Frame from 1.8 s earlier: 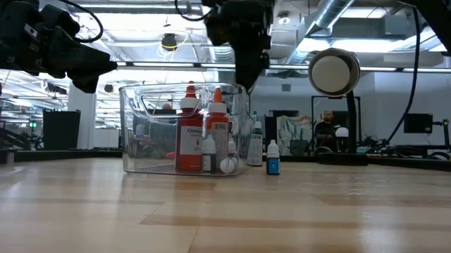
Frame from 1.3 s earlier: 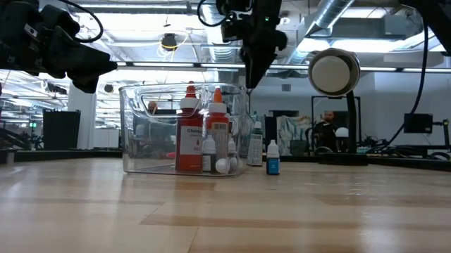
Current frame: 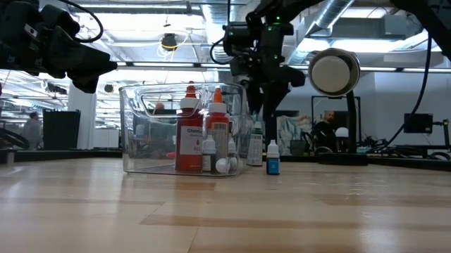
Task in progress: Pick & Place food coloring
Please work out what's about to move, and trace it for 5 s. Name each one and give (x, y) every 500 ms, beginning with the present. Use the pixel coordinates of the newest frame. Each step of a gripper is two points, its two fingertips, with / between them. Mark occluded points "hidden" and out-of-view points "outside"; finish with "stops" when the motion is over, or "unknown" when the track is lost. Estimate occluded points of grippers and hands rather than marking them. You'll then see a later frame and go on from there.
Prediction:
green food coloring bottle: (255, 143) (255, 143) (250, 143) (269, 136) (284, 100) (250, 46) (205, 35) (192, 61) (194, 84) (199, 111) (198, 123)
robot's right gripper: (264, 119)/(253, 119) (258, 121)/(248, 120) (254, 130)/(249, 129) (272, 130)/(268, 130) (293, 84)/(288, 91) (260, 33)/(255, 44) (215, 19)/(212, 28) (201, 42)/(202, 47) (197, 65)/(197, 70) (196, 102)/(196, 104) (198, 106)/(198, 107)

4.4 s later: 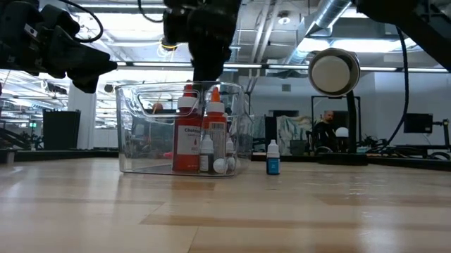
green food coloring bottle: (199, 109) (198, 121) (198, 133) (197, 145) stops
small blue dropper bottle: (273, 158) (273, 158) (273, 158) (273, 158) (273, 158) (273, 158) (273, 158) (273, 158) (273, 158) (272, 158) (282, 158)
robot's right gripper: (198, 95)/(198, 98) (198, 106)/(198, 107) (199, 104)/(198, 107) (201, 82)/(203, 87) (248, 43)/(249, 51) (256, 44)/(257, 53) (291, 88)/(294, 94) (303, 132)/(295, 132) (284, 158)/(274, 153) (274, 157)/(268, 154) (274, 157)/(273, 156)

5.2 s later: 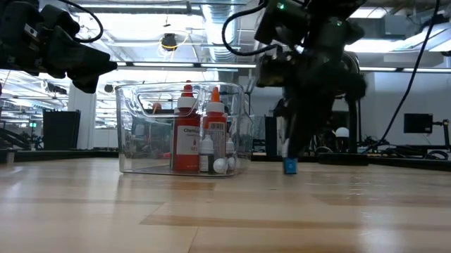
small blue dropper bottle: (289, 157) (286, 56) (228, 59) (233, 84) (234, 91) (239, 103) (236, 118) (231, 150) (231, 155) stops
robot's right gripper: (287, 155)/(286, 155) (288, 60)/(286, 65) (227, 68)/(228, 71) (237, 79)/(237, 80) (231, 86)/(230, 87) (238, 106)/(237, 106) (239, 108)/(237, 108) (240, 107)/(237, 109) (236, 91)/(233, 93) (275, 49)/(276, 57) (327, 38)/(319, 51)

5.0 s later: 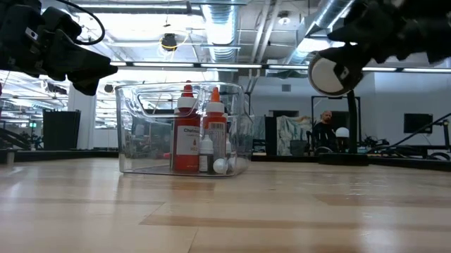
robot's right gripper: (327, 38)/(319, 51) (348, 40)/(338, 52) (359, 22)/(348, 31) (365, 53)/(356, 60) (371, 50)/(361, 58) stops

